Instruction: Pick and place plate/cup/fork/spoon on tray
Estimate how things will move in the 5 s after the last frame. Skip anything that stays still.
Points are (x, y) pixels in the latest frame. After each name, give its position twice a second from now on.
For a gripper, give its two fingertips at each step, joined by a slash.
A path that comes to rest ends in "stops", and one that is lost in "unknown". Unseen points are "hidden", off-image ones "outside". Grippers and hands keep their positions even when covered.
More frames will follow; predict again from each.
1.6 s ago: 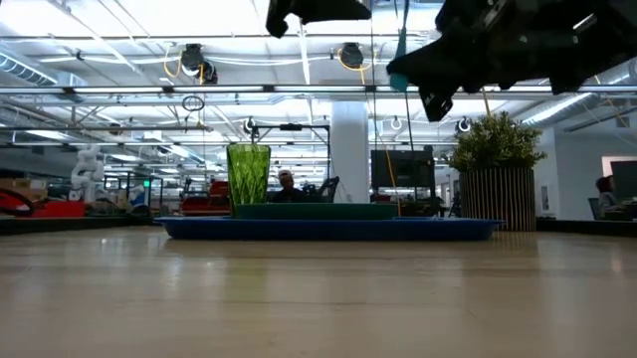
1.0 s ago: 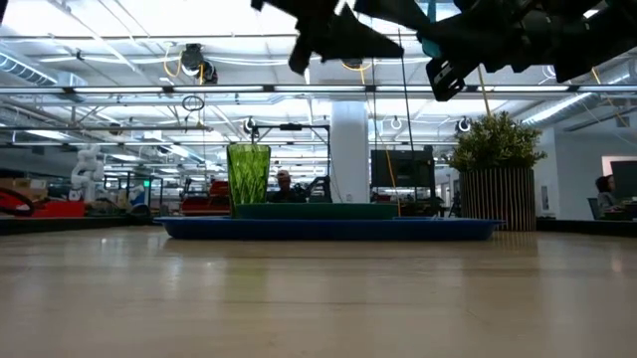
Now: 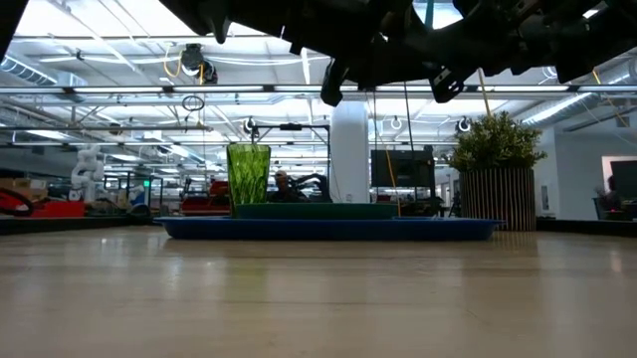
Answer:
teal plastic spoon: (429, 14) (405, 13) (380, 12) (387, 13) (394, 13) (400, 17) (400, 30) (401, 33) (400, 37) (399, 48) (419, 43)
robot's left gripper: (435, 69)/(448, 57) (429, 62)/(429, 62) (373, 93)/(373, 93) (376, 106)/(377, 105) (382, 95)/(383, 95) (373, 101)/(374, 101) (368, 104)/(369, 104) (369, 105)/(370, 105) (372, 104)/(391, 106) (366, 68)/(388, 70) (337, 52)/(357, 55)
robot's right gripper: (418, 43)/(418, 43) (415, 44)/(412, 48) (403, 27)/(402, 40) (407, 4)/(409, 20) (399, 20)/(404, 36) (399, 24)/(405, 40) (398, 26)/(402, 36) (400, 32)/(400, 32) (402, 29)/(402, 29) (411, 23)/(411, 23) (429, 17)/(429, 18)

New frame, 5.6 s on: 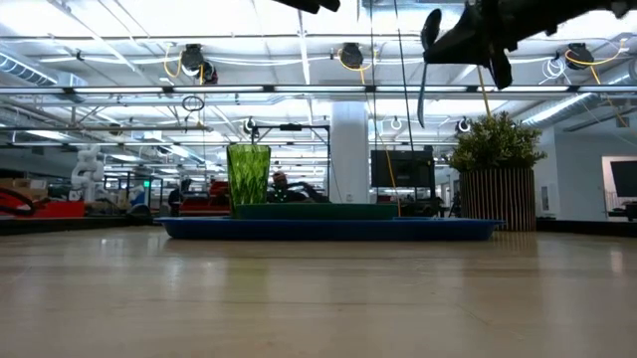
teal plastic spoon: (426, 66) (416, 115) (421, 151) (427, 187) (427, 201) (423, 199) (421, 198) (427, 202) (424, 203) (421, 211) (421, 216)
robot's left gripper: (318, 9)/(336, 8) (301, 24)/(318, 27) (287, 39)/(302, 43) (286, 40)/(302, 44) (286, 40)/(302, 44) (286, 41)/(302, 45) (286, 41)/(302, 45) (286, 41)/(302, 45) (286, 41)/(302, 45) (290, 38)/(306, 42) (291, 38)/(307, 41)
robot's right gripper: (427, 53)/(427, 53) (413, 102)/(413, 102) (418, 171)/(418, 171) (433, 201)/(433, 201) (425, 200)/(425, 200) (429, 202)/(429, 202) (423, 200)/(423, 200) (425, 203)/(425, 203) (426, 207)/(427, 207) (423, 216)/(424, 216) (420, 222)/(420, 222)

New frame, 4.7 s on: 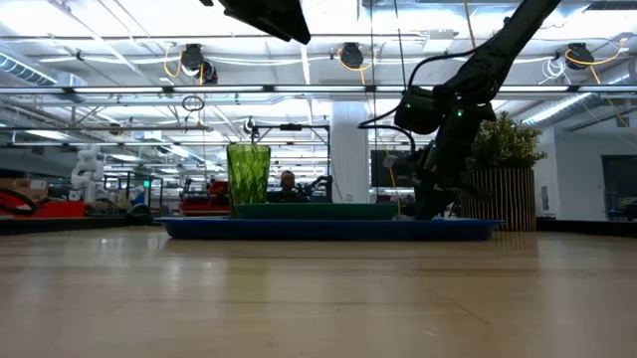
robot's left gripper: (291, 38)/(307, 41) (291, 38)/(307, 41) (291, 38)/(307, 41) (291, 39)/(307, 42) (292, 40)/(308, 43) (292, 40)/(308, 43) (296, 37)/(312, 38) (297, 36)/(313, 38) (304, 24)/(319, 23) (309, 63)/(315, 63) (311, 92)/(312, 92)
robot's right gripper: (419, 222)/(419, 222) (421, 222)/(421, 222) (431, 224)/(431, 224) (431, 226)/(434, 227) (421, 211)/(433, 213) (421, 182)/(429, 187) (465, 223)/(466, 224) (455, 215)/(456, 215) (444, 161)/(444, 161) (456, 89)/(456, 89) (480, 65)/(480, 65)

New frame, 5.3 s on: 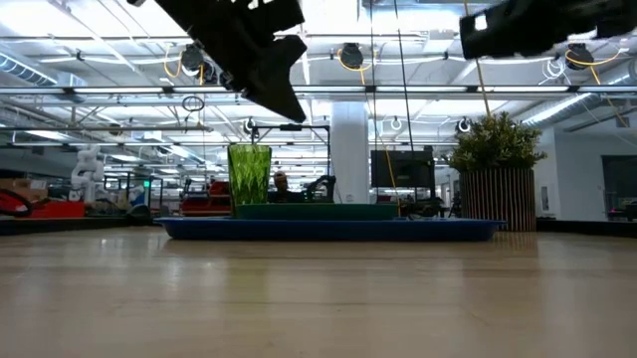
robot's left gripper: (303, 117)/(304, 117) (304, 118)/(304, 118) (284, 112)/(284, 112) (272, 102)/(273, 102) (273, 100)/(274, 99) (273, 100)/(274, 100) (272, 100)/(273, 100) (272, 100)/(273, 100) (272, 99)/(273, 99) (268, 107)/(269, 107) (268, 106)/(268, 105)
robot's right gripper: (472, 49)/(472, 49) (459, 45)/(459, 45) (477, 38)/(477, 38) (478, 55)/(478, 55) (474, 86)/(474, 86) (472, 85)/(472, 85) (468, 94)/(468, 94) (489, 84)/(489, 84) (486, 98)/(486, 98) (501, 82)/(501, 82) (501, 86)/(501, 86)

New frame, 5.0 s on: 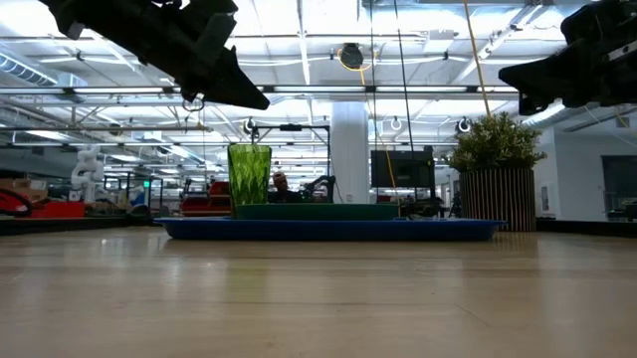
robot's left gripper: (268, 106)/(268, 105) (266, 101)/(267, 101) (235, 74)/(235, 73) (184, 36)/(182, 35) (181, 60)/(180, 60) (179, 75)/(179, 74) (167, 76)/(166, 75) (164, 101)/(164, 101) (163, 100)/(163, 100) (158, 91)/(158, 91) (159, 93)/(158, 93)
robot's right gripper: (501, 86)/(501, 86) (503, 102)/(503, 102) (501, 90)/(501, 90) (501, 84)/(501, 84) stops

